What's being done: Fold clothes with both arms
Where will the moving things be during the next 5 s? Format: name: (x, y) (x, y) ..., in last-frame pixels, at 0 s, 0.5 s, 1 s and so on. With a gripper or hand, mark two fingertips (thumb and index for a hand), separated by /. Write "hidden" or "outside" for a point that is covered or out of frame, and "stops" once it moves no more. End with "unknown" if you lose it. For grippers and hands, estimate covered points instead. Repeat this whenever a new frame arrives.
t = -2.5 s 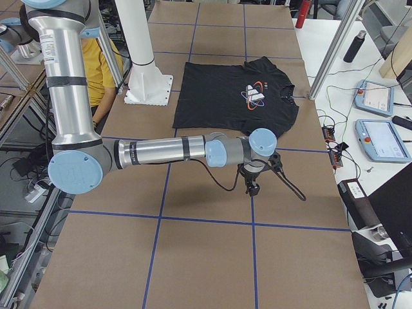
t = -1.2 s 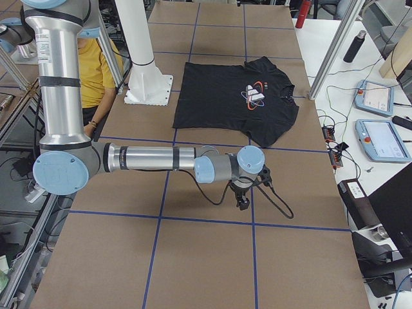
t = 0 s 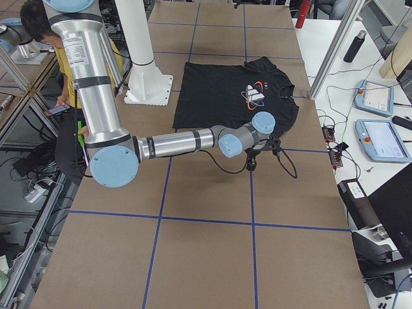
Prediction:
hand on the left: (62, 106)/(55, 111) (62, 106)/(55, 111) (62, 106)/(55, 110) (62, 106)/(55, 110) (61, 105)/(53, 108) (59, 103)/(51, 106) (59, 105)/(53, 108) (60, 109)/(55, 112) (56, 99)/(52, 101) (50, 78)/(45, 77) (49, 61)/(45, 59)
robot's left gripper: (237, 7)/(235, 10) (238, 6)/(235, 9) (238, 5)/(236, 8) (238, 5)/(236, 8) (238, 6)/(235, 9) (237, 6)/(235, 9) (237, 6)/(235, 9) (238, 6)/(235, 9) (242, 6)/(239, 9) (253, 17)/(249, 20) (263, 37)/(259, 41)
robot's right gripper: (246, 151)/(248, 168) (261, 141)/(262, 155) (264, 137)/(266, 149) (263, 140)/(265, 150) (264, 144)/(265, 149) (266, 139)/(266, 140) (266, 112)/(266, 112) (262, 105)/(262, 105) (259, 102)/(259, 108) (257, 96)/(256, 108) (251, 95)/(249, 109)

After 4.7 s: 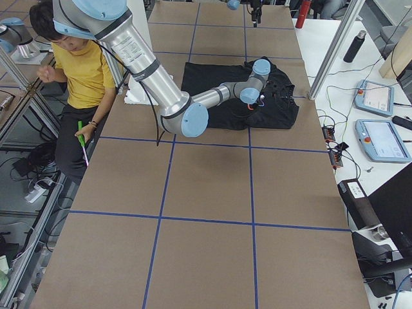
green-handled reacher stick: (83, 143) (83, 143) (83, 143) (83, 143) (83, 143) (83, 143) (83, 143) (82, 143) (79, 146) (69, 155) (60, 164)
hand on the left: (48, 70)/(42, 68) (51, 56)/(47, 53) (53, 44)/(51, 39) (54, 44)/(51, 39) (55, 42)/(52, 37) (55, 42)/(52, 37) (55, 42)/(51, 37) (51, 44)/(45, 39) (50, 50)/(43, 47) (57, 70)/(51, 70) (64, 90)/(59, 93)
hand on the right: (75, 134)/(80, 140) (75, 134)/(80, 140) (75, 134)/(80, 140) (75, 134)/(80, 140) (75, 134)/(80, 140) (75, 134)/(80, 140) (75, 134)/(80, 140) (74, 133)/(79, 139) (72, 131)/(76, 137) (67, 123)/(71, 130) (63, 115)/(66, 124)
robot's left gripper: (258, 25)/(254, 28) (264, 42)/(261, 47) (265, 49)/(262, 53) (265, 54)/(262, 57) (264, 57)/(262, 60) (264, 58)/(264, 58) (262, 56)/(262, 56) (265, 69)/(265, 69) (266, 73)/(266, 74) (257, 64)/(257, 65) (252, 60)/(251, 61)
robot's right gripper: (255, 95)/(254, 108) (247, 96)/(246, 110) (246, 97)/(245, 111) (246, 99)/(245, 113) (246, 100)/(245, 114) (246, 99)/(245, 113) (246, 103)/(245, 117) (248, 109)/(246, 123) (248, 109)/(245, 123) (226, 104)/(221, 118) (193, 107)/(185, 120)

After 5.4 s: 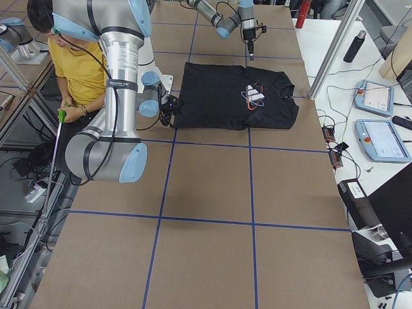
robot's left gripper: (251, 60)/(251, 61) (251, 60)/(252, 62) (251, 60)/(251, 62) (251, 60)/(251, 62) (251, 61)/(251, 62) (247, 59)/(249, 60) (218, 59)/(221, 60) (199, 61)/(203, 65) (188, 60)/(192, 64) (185, 62)/(188, 66) (185, 63)/(188, 67)
robot's right gripper: (180, 114)/(172, 126) (178, 118)/(171, 129) (178, 120)/(171, 130) (178, 121)/(171, 131) (176, 125)/(175, 127) (175, 124)/(175, 125) (174, 122)/(174, 122) stops

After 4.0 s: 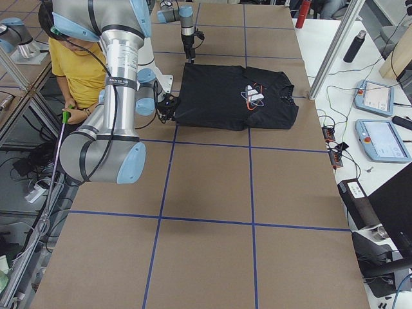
black T-shirt: (236, 97) (236, 97) (236, 97) (235, 97) (235, 96) (234, 95) (235, 95) (244, 94) (253, 93) (254, 95) (255, 97)
robot's left gripper: (188, 60)/(192, 64) (185, 62)/(188, 66) (185, 64)/(188, 67) (186, 65)/(187, 66) (184, 60)/(185, 60) (185, 50)/(185, 50) (207, 47)/(207, 47) (232, 45)/(232, 45) (246, 43)/(246, 43) (252, 48)/(252, 48) (257, 55)/(257, 55)
robot's right gripper: (174, 120)/(173, 120) (173, 120)/(173, 120) (173, 120)/(173, 121) (173, 120)/(173, 120) (172, 116)/(172, 116) (170, 108)/(170, 109) (193, 100)/(193, 100) (232, 101)/(232, 102) (252, 104)/(251, 104) (259, 107)/(259, 107) (266, 117)/(265, 117)

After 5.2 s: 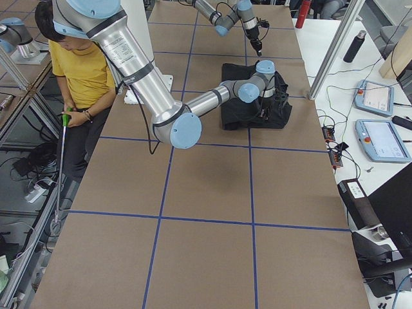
black T-shirt: (255, 98) (255, 98) (255, 98) (255, 98) (255, 98) (255, 98) (255, 98) (239, 103) (222, 108) (212, 109) (209, 109)
green-handled reacher stick: (61, 173) (58, 173) (56, 173) (57, 173) (57, 173) (55, 173) (51, 173) (54, 173) (57, 173) (60, 171) (61, 171)
hand on the left: (73, 108)/(68, 113) (73, 108)/(68, 113) (73, 108)/(68, 113) (74, 108)/(69, 113) (74, 108)/(69, 113) (74, 108)/(68, 113) (74, 108)/(68, 113) (74, 108)/(69, 113) (74, 109)/(69, 113) (75, 106)/(69, 111) (64, 69)/(59, 67)
robot's left gripper: (259, 56)/(259, 56) (262, 56)/(264, 57) (263, 56)/(265, 57) (264, 56)/(265, 56) (264, 56)/(265, 56) (264, 56)/(265, 56) (264, 56)/(266, 56) (264, 55)/(266, 56) (262, 53)/(264, 53) (254, 50)/(255, 50) (240, 56)/(242, 57)
robot's right gripper: (267, 121)/(267, 121) (277, 117)/(275, 120) (276, 111)/(272, 117) (248, 115)/(242, 123) (233, 117)/(227, 126) (228, 121)/(222, 129) (225, 126)/(225, 127) (213, 123)/(213, 123) (172, 109)/(172, 109) (153, 98)/(148, 103) (170, 86)/(160, 97)

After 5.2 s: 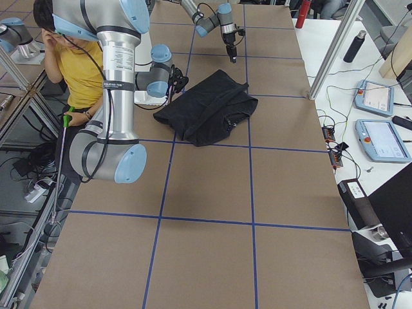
black T-shirt: (209, 109) (209, 109) (209, 109) (209, 109) (209, 109) (217, 104) (231, 96) (244, 90) (246, 90) stops
robot's left gripper: (232, 62)/(234, 63) (220, 67)/(223, 69) (217, 70)/(219, 71) (218, 71)/(218, 71) (218, 70)/(219, 70) (228, 64)/(228, 64) (255, 60)/(255, 60) (286, 65)/(286, 65) (290, 66)/(291, 66) (273, 57)/(275, 60) (259, 50)/(260, 53)
robot's right gripper: (177, 83)/(167, 95) (185, 82)/(175, 94) (186, 82)/(175, 95) (186, 83)/(176, 95) (187, 83)/(177, 96) (188, 83)/(178, 95) (189, 82)/(179, 95) (192, 83)/(182, 96) (199, 85)/(188, 98) (218, 87)/(209, 99) (237, 79)/(232, 88)

